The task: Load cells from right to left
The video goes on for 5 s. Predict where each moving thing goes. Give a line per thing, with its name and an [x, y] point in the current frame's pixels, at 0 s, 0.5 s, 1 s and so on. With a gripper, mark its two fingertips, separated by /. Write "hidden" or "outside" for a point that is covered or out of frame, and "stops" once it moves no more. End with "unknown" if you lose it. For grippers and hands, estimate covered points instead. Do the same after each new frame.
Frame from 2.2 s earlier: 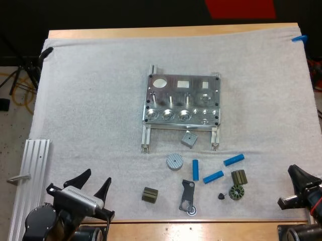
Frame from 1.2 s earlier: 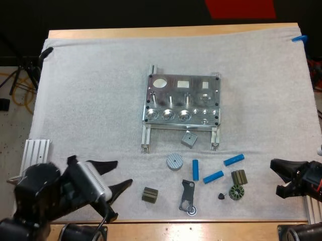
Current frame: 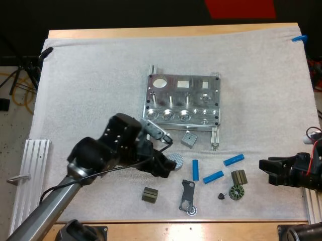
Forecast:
blue cylindrical battery cell: [195, 170] [195, 170] [195, 170] [195, 170] hidden hidden [197, 168] [189, 158] [182, 159] [177, 167] [179, 167]
robot's left gripper: [165, 155]/[179, 162] [186, 160]/[203, 166] [194, 168]/[211, 171] [197, 169]/[214, 171] [199, 171]/[215, 173] [206, 173]/[212, 174] [203, 169]/[209, 171] [191, 157]/[197, 162] [180, 155]/[186, 162] [176, 163]/[178, 172] [179, 166]/[181, 175]
robot's right gripper: [260, 164]/[269, 158] [264, 162]/[274, 156] [265, 161]/[275, 156] [265, 161]/[275, 156] [261, 165]/[270, 158] [259, 164]/[268, 157] [259, 164]/[268, 157] [254, 163]/[262, 156] [244, 159]/[251, 152] [241, 162]/[250, 153] [209, 177]/[217, 166]

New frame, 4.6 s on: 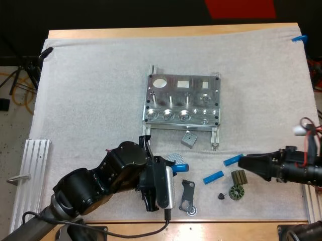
blue cylindrical battery cell: [177, 169] [179, 167] [182, 165] [185, 163] [187, 162] [187, 161] [188, 161] [189, 161] [195, 159] [216, 152] [225, 138]
robot's left gripper: [176, 163]/[178, 173] [181, 166]/[182, 175] [186, 160]/[188, 170] [192, 159]/[194, 169] [187, 151]/[190, 160] [190, 155]/[192, 164] [190, 155]/[192, 164] [188, 148]/[195, 173] [166, 146]/[180, 174] [139, 139]/[162, 160] [130, 143]/[156, 157]
robot's right gripper: [238, 163]/[246, 154] [203, 177]/[212, 165] [193, 169]/[203, 159] [188, 162]/[199, 153] [188, 162]/[195, 156] [188, 163]/[194, 157] [189, 161]/[193, 157] [189, 162]/[193, 157] [196, 161]/[199, 155] [216, 156]/[221, 149] [219, 141]/[223, 133]

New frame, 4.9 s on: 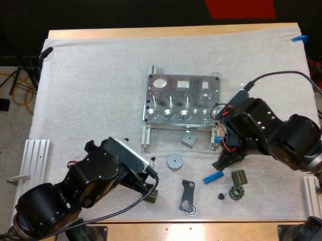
robot's left gripper: [130, 144]/[155, 158] [129, 144]/[155, 153] [126, 145]/[153, 154] [124, 148]/[150, 157] stops
robot's right gripper: [220, 143]/[224, 135] [219, 134]/[222, 126] [213, 125]/[214, 117] [215, 103]/[217, 95] [214, 105]/[216, 97] [214, 107]/[216, 101] [216, 106]/[218, 99] [215, 108]/[217, 101] stops

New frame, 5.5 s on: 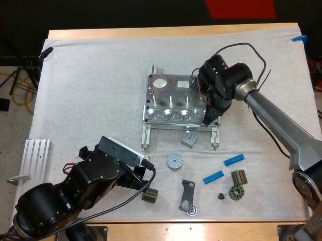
robot's left gripper: [123, 147]/[150, 157] [123, 147]/[150, 157] [123, 147]/[150, 157] [123, 147]/[150, 157] [123, 147]/[150, 157] [123, 147]/[150, 157] [123, 147]/[150, 157] [123, 147]/[150, 157] [123, 146]/[150, 158] [131, 144]/[155, 164] [150, 139]/[170, 164]
robot's right gripper: [215, 109]/[217, 102] [215, 108]/[217, 101] [216, 108]/[218, 101] [215, 105]/[218, 95] [214, 95]/[219, 84] [217, 95]/[222, 84] [217, 102]/[222, 92] [220, 98]/[226, 87] [233, 101]/[244, 87] [244, 110]/[262, 97] [256, 130]/[273, 118]

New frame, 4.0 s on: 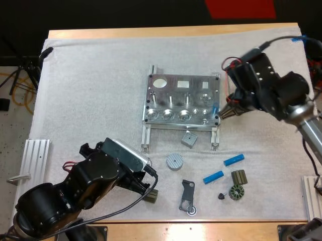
robot's left gripper: [123, 146]/[150, 158] [131, 144]/[155, 164] [150, 139]/[170, 164] [168, 142]/[183, 170] [184, 145]/[195, 170] [200, 152]/[208, 177] [211, 166]/[218, 190] [216, 164]/[225, 187] [213, 168]/[221, 189] [211, 168]/[218, 182] [212, 173]/[215, 179]
robot's right gripper: [233, 101]/[244, 87] [244, 110]/[262, 97] [256, 130]/[273, 118] [261, 160]/[277, 149] [266, 166]/[283, 155] stops

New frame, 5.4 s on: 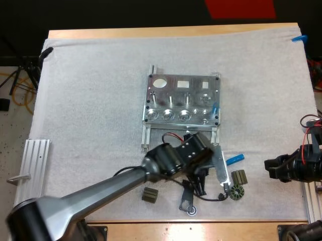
blue cylindrical battery cell: hidden [204, 159] [204, 166] [205, 170] [206, 171] [206, 172] [207, 172] [209, 171] [213, 164] [222, 149] [229, 137]
robot's left gripper: [212, 162]/[215, 169] [201, 154]/[205, 162] [200, 164]/[203, 173] [202, 166]/[205, 175] [205, 170]/[208, 179] [206, 169]/[208, 178] [206, 169]/[208, 178] [202, 168]/[208, 183] [180, 162]/[192, 191] [138, 146]/[162, 167] [97, 145]/[127, 156]
robot's right gripper: [266, 167]/[284, 156] [247, 169]/[261, 156] [224, 170]/[232, 159] [216, 171]/[224, 162] [213, 171]/[221, 163] [208, 176]/[215, 168] [206, 173]/[208, 169] [206, 173]/[208, 169] [207, 169]/[210, 164] [222, 159]/[226, 152] [222, 137]/[226, 129]

